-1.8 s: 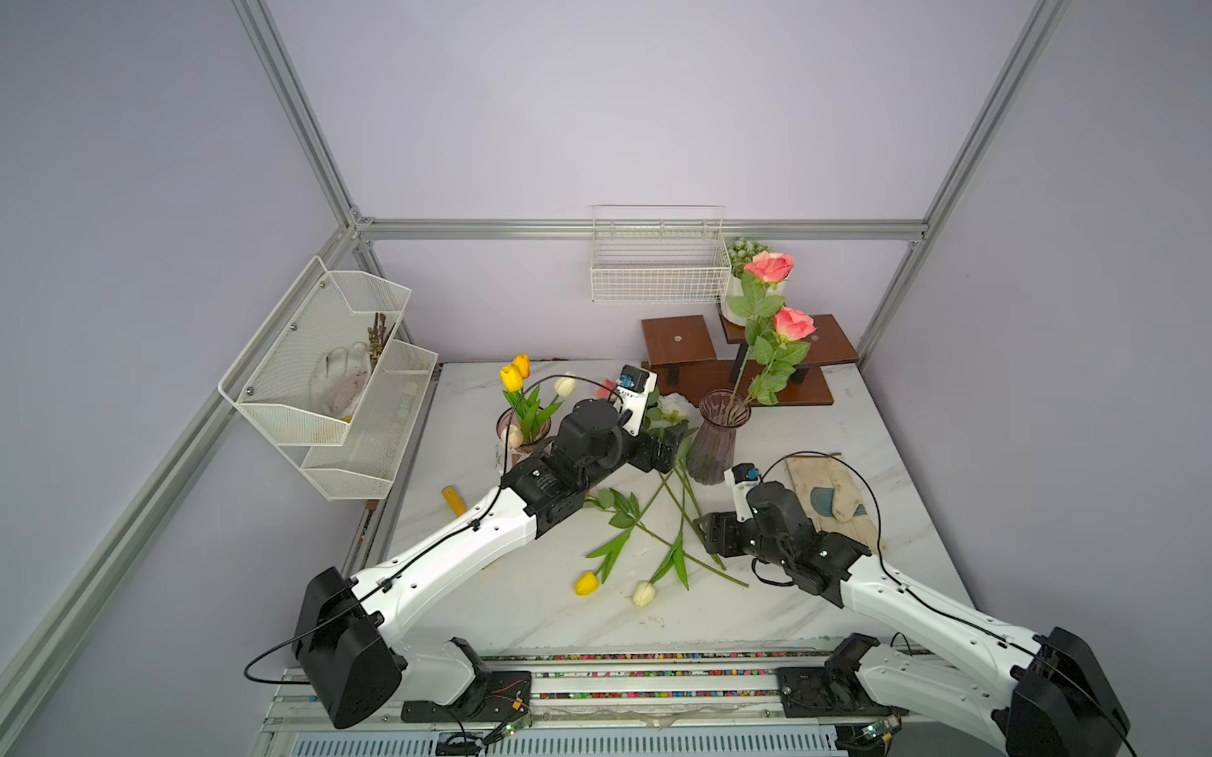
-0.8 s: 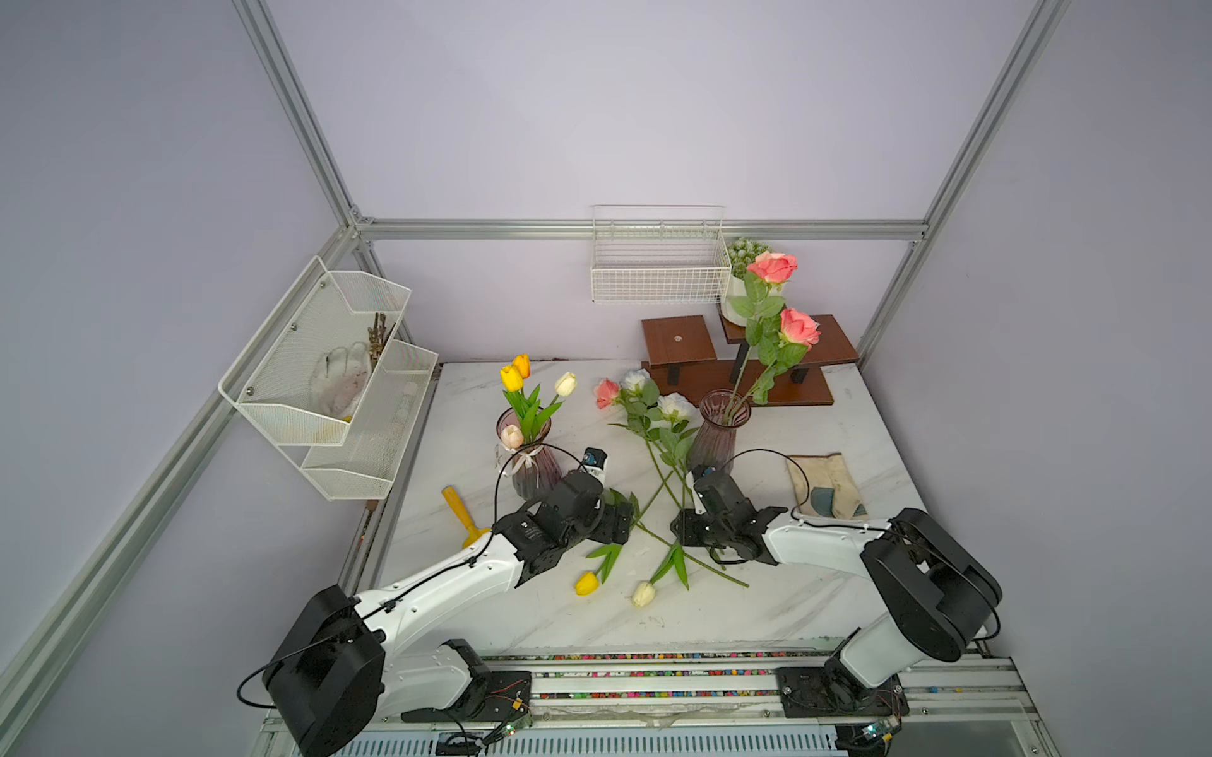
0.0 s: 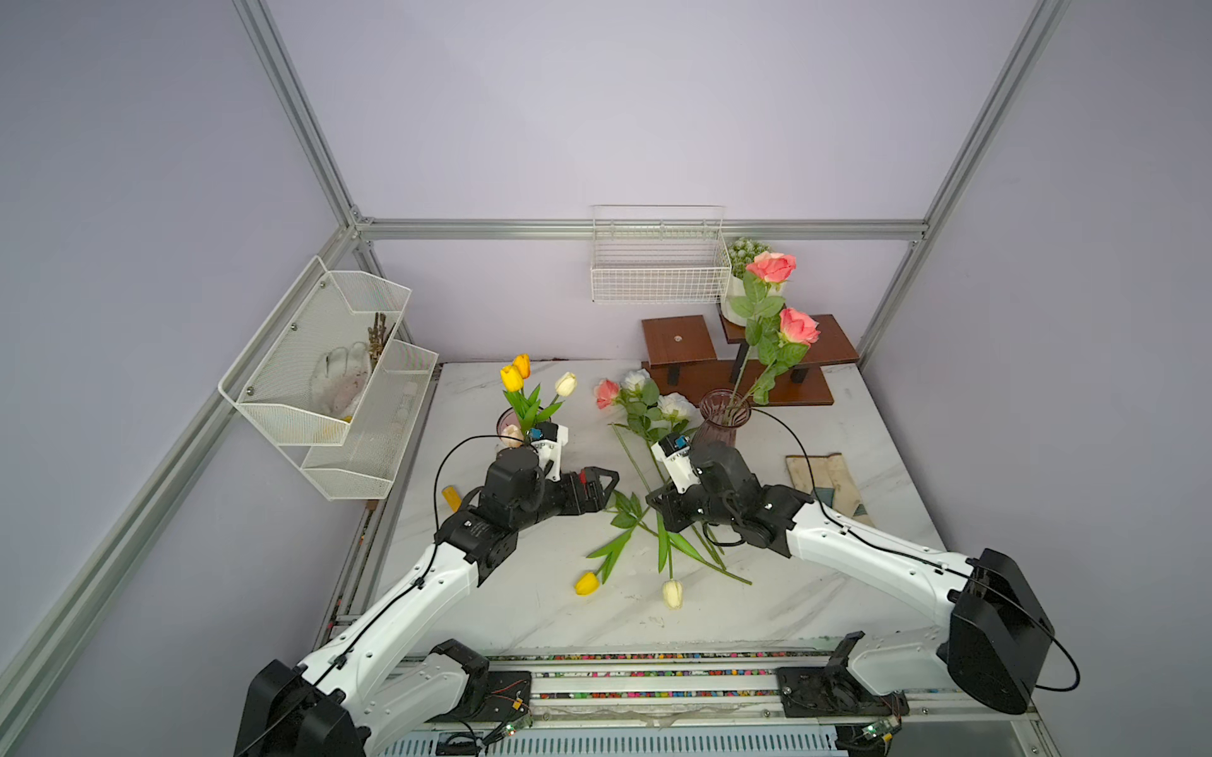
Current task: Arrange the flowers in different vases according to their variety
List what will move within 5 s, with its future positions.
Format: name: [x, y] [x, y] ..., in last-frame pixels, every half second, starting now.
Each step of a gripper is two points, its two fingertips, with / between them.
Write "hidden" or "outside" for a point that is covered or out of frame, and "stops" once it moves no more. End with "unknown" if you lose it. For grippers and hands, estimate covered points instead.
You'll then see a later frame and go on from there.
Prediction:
white tulip: [667, 541] [674, 556] [667, 541] [674, 456] [667, 447] [656, 435] [649, 380] [599, 367] [550, 388] [539, 406] [540, 414]
robot's left gripper: [580, 480]/[618, 477] [603, 464]/[620, 456] [608, 445]/[609, 445] [594, 396]/[595, 396] [591, 417]/[593, 418] [563, 436]/[564, 436] [492, 462]/[534, 461] [455, 513]/[504, 501] [451, 521]/[501, 509] [457, 519]/[508, 507] [485, 508]/[537, 502]
robot's right gripper: [647, 500]/[649, 499] [645, 525]/[646, 524] [644, 521]/[659, 508] [647, 485]/[668, 483] [631, 446]/[630, 476] [621, 440]/[620, 444] [608, 381]/[609, 383] [548, 355]/[550, 355] [514, 416]/[525, 409] [507, 435]/[540, 413] [548, 431]/[595, 401]

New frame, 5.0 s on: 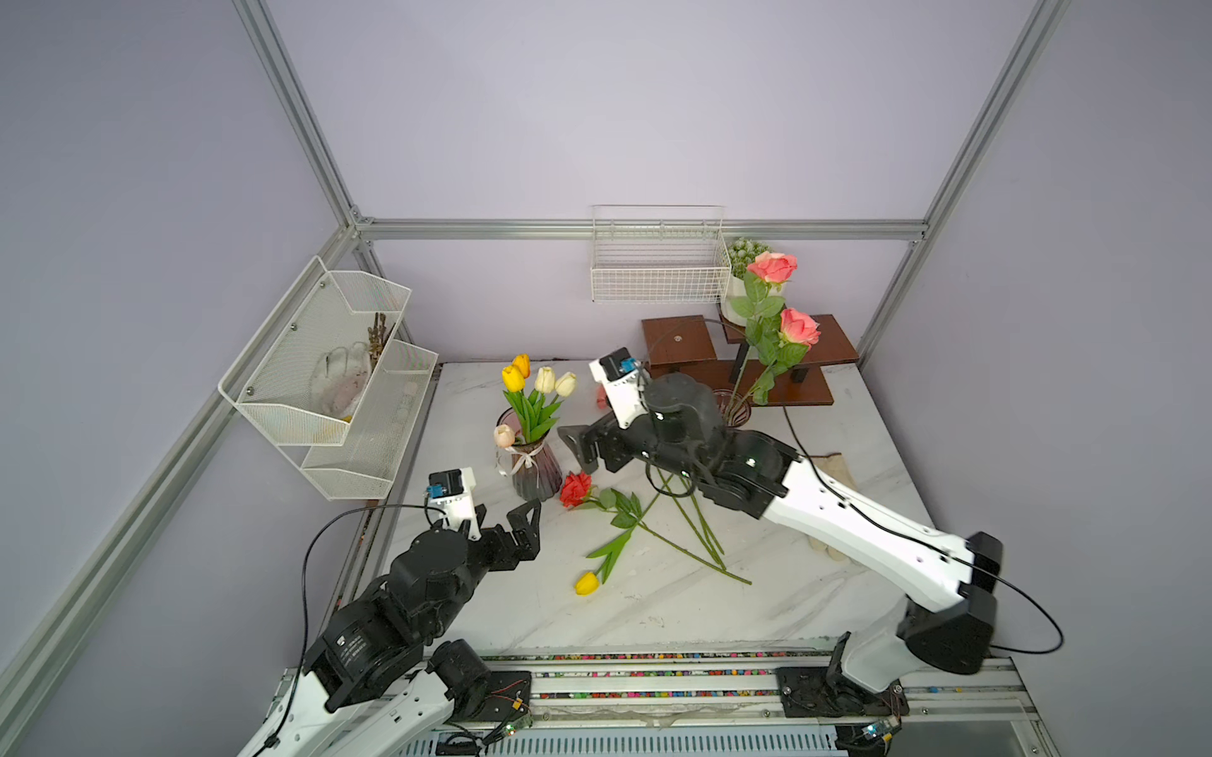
robot's left gripper: [488, 507]/[541, 502] [565, 519]/[615, 528] [632, 504]/[662, 517] [654, 497]/[669, 506] [650, 499]/[654, 501] [661, 472]/[663, 472] [640, 454]/[641, 453] [644, 468]/[645, 467] [647, 474]/[648, 473] [648, 473]/[649, 472] [636, 491]/[649, 461]
robot's right gripper: [558, 432]/[605, 402] [670, 497]/[716, 481] [702, 507]/[747, 503] [711, 514]/[754, 511] [707, 518]/[750, 514] [691, 513]/[730, 500] [679, 502]/[720, 467] [655, 504]/[678, 471] [636, 507]/[653, 474] [633, 509]/[640, 490] [626, 493]/[627, 490]

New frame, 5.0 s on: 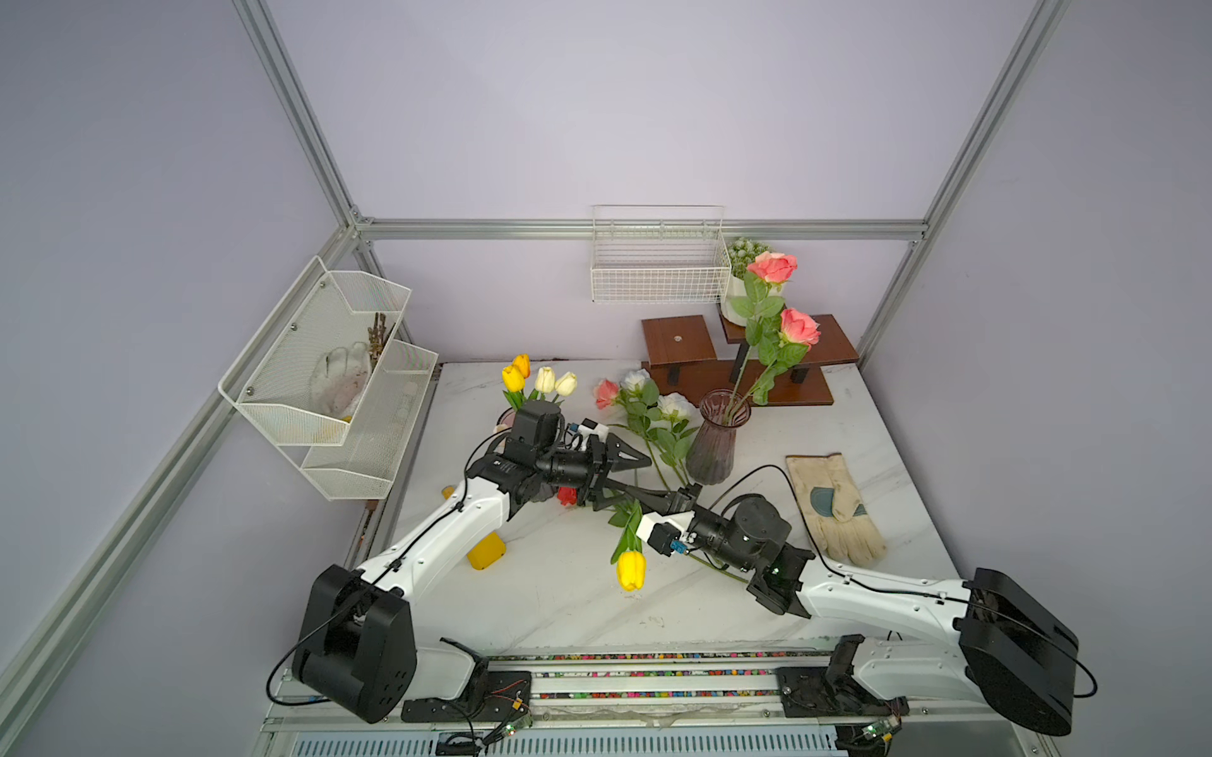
yellow tulip: [631, 534] [610, 409] [555, 380] [532, 402] [526, 416] stops
robot's left gripper: [636, 491]/[649, 461] [507, 461]/[541, 437] [453, 487]/[501, 474] [451, 491]/[500, 481] [471, 502]/[518, 493] [496, 526]/[539, 515] stops
robot's right gripper: [626, 493]/[627, 490] [595, 407]/[596, 405] [532, 390]/[534, 389] [516, 424]/[529, 417] [561, 435]/[601, 412] [620, 524]/[659, 499] [643, 547]/[663, 530] [645, 542]/[654, 534] [653, 535]/[654, 534] [658, 488]/[660, 486] [663, 552]/[682, 534]

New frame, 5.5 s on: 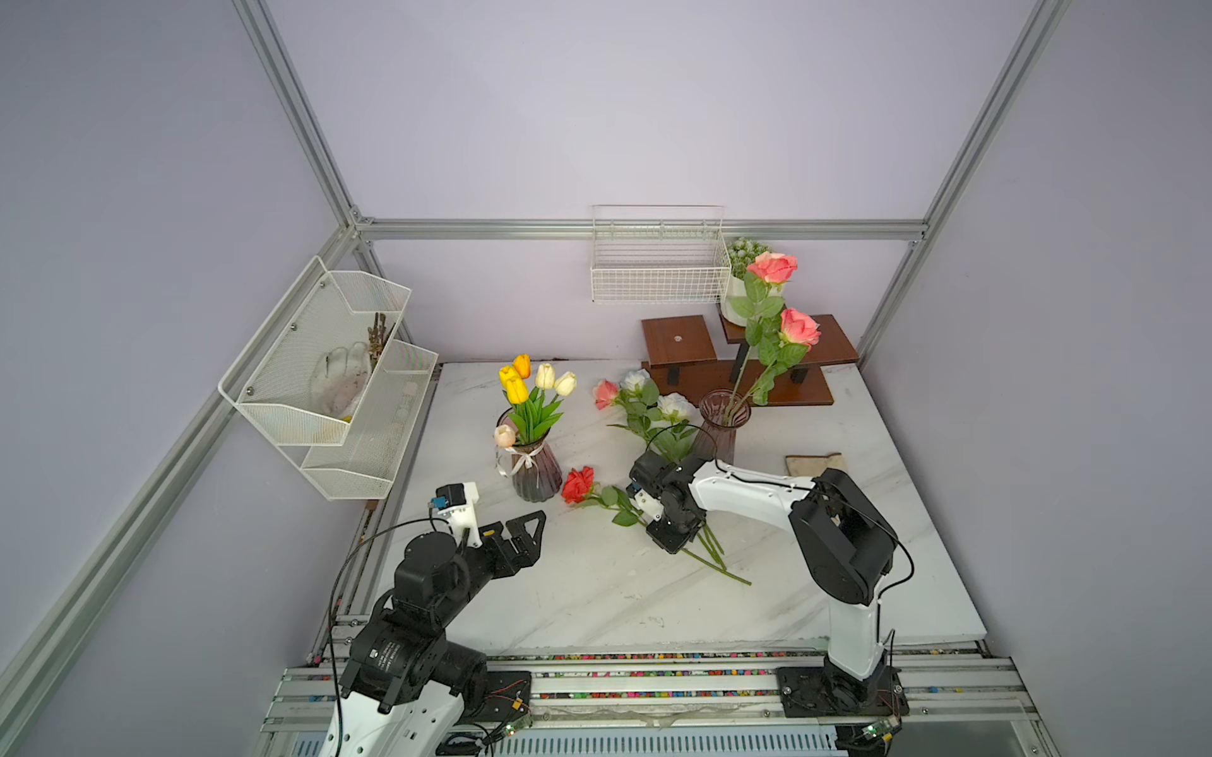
red rose: [631, 515] [631, 482] [698, 389] [782, 283] [763, 343] [760, 363] stops
pale blue rose: [661, 447] [661, 447] [661, 447] [661, 447] [661, 447] [661, 447] [650, 448] [633, 432] [628, 393] [637, 371] [640, 319]
pink rose: [650, 452] [650, 452] [650, 452] [650, 452] [650, 452] [650, 452] [648, 448] [640, 431] [638, 407] [652, 407] [651, 381]
robot's left gripper: [504, 525]/[544, 515] [507, 526]/[547, 515] [516, 519]/[555, 508] [571, 517]/[613, 512] [620, 483]/[656, 476] [639, 468]/[670, 463] [644, 463]/[655, 462] [620, 467]/[622, 468] [620, 395]/[623, 394] [629, 399]/[631, 399] [627, 349]/[629, 349]
robot's right gripper: [669, 549]/[673, 544] [673, 535]/[674, 533] [697, 434]/[699, 433] [748, 344]/[750, 344] [729, 369]/[745, 369] [745, 390]/[781, 390] [730, 449]/[768, 447] [722, 485]/[763, 482] [715, 514]/[753, 513] [684, 496]/[714, 490] [670, 517]/[700, 507]

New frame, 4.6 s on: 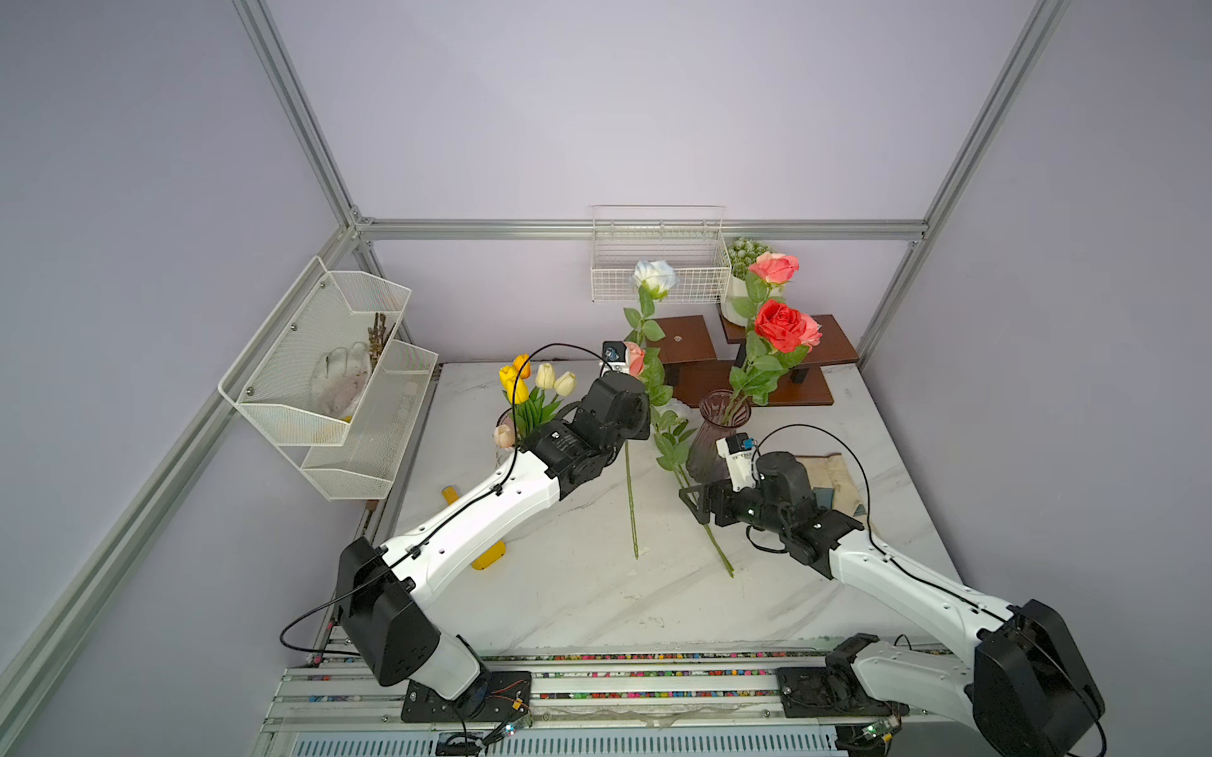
pale blue rose: [638, 367] [640, 307] [636, 312] [630, 304] [683, 251] [758, 234] [767, 249] [766, 302] [766, 345] stops
pink rose: [655, 407] [650, 375] [644, 384] [709, 376] [832, 400] [875, 398] [888, 370] [868, 288] [837, 229] [783, 247] [798, 238]
robot's left gripper: [628, 396]/[630, 396] [629, 344]/[632, 344] [627, 358]/[629, 358] [620, 356]/[622, 356] [677, 307]/[680, 308] [740, 283]/[742, 284] [744, 300]/[746, 301] [695, 352]/[740, 374] [619, 404]/[668, 420] [582, 466]/[629, 476] [565, 481]/[612, 488]
robot's right gripper: [681, 493]/[711, 487] [664, 519]/[693, 507] [629, 458]/[659, 443] [655, 437]/[657, 436] [762, 451]/[765, 451] [792, 454]/[796, 454] [807, 436]/[810, 437] [807, 356]/[810, 356] [752, 307]/[756, 307] [724, 331]/[727, 331] [743, 293]/[746, 293]

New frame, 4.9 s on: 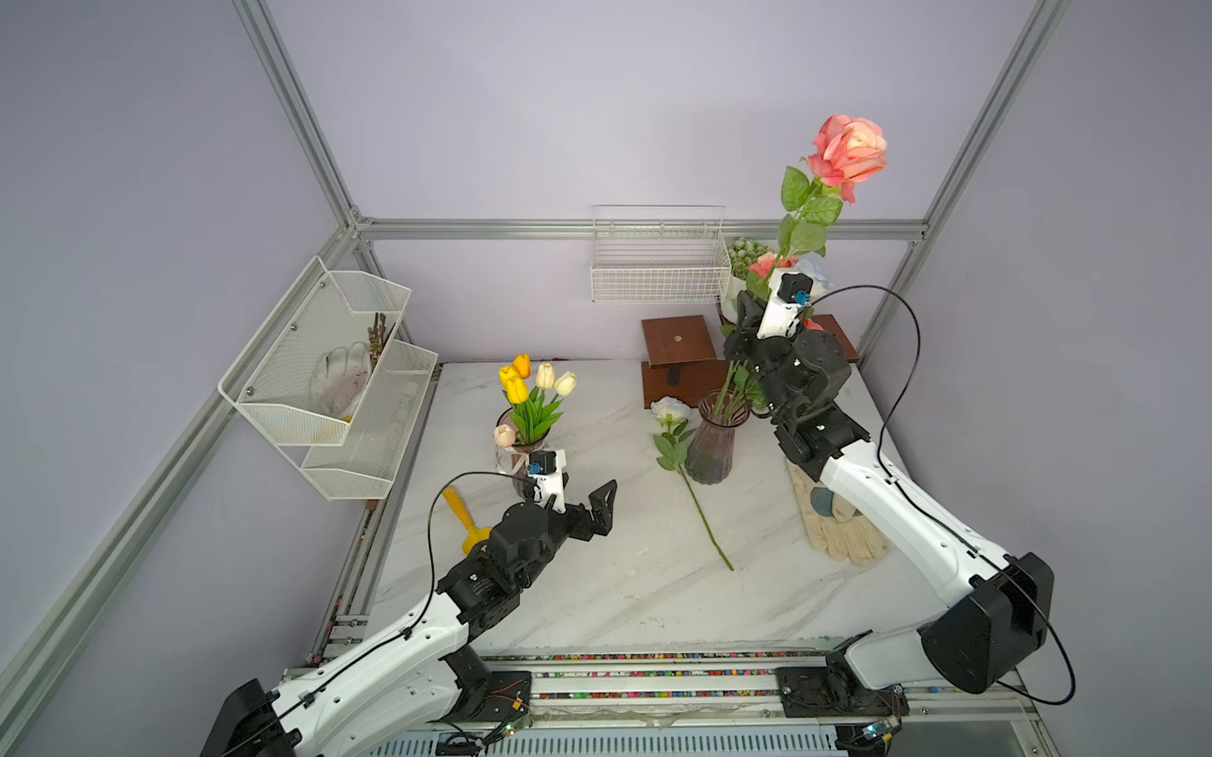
pink rose: [810, 220] [746, 309] [753, 329] stops
white rose: [684, 466] [684, 466] [684, 466] [684, 466] [679, 462] [667, 453] [656, 445] [702, 338] [759, 282] [750, 307] [691, 373]
robot's left gripper: [568, 475]/[615, 483] [554, 488]/[602, 493] [532, 506]/[581, 505] [519, 519]/[568, 514] [513, 521]/[562, 516] [509, 523]/[558, 518] [507, 524]/[557, 518] [504, 524]/[554, 517] [504, 524]/[554, 517] [509, 520]/[558, 514] [530, 483]/[581, 484]
robot's right gripper: [740, 294]/[743, 294] [709, 341]/[733, 338] [706, 414]/[735, 407] [688, 524]/[715, 513] [682, 521]/[705, 512] [667, 505]/[685, 499] [663, 490]/[666, 489] [690, 398]/[693, 397] [730, 330]/[734, 329] [719, 350]/[736, 348] [724, 376]/[775, 361]

